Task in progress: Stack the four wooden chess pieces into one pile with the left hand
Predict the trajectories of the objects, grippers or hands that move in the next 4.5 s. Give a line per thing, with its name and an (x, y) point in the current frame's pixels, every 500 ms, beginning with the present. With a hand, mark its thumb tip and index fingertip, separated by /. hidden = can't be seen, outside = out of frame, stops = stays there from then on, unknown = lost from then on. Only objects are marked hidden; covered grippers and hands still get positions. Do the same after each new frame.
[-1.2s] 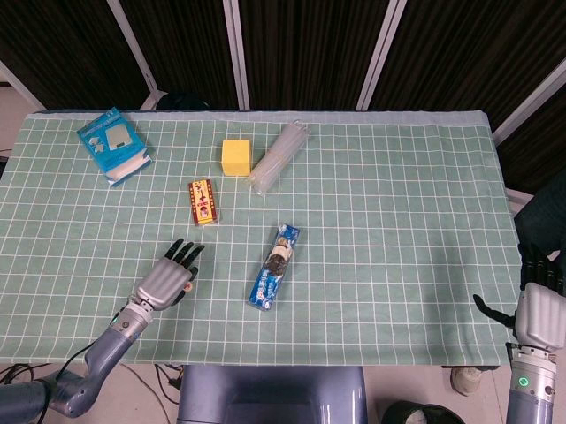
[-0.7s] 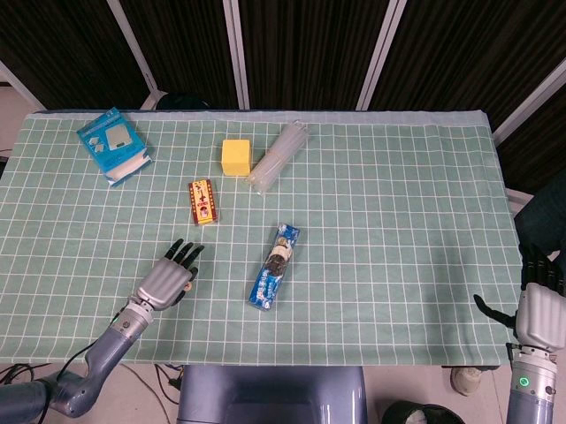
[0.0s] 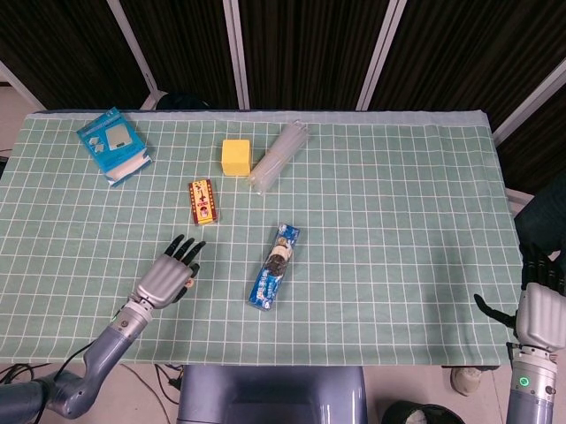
round wooden chess piece: (188, 283) (181, 270) (178, 264) (180, 262) stops
left robot hand: (196, 265)/(205, 242) (186, 253)/(194, 228) (183, 246)/(190, 222) (185, 243)/(191, 220) (187, 243)/(193, 220) (187, 243)/(194, 220) (188, 243)/(194, 220) (189, 243)/(194, 220) (169, 246)/(174, 218) (117, 258)/(124, 212)

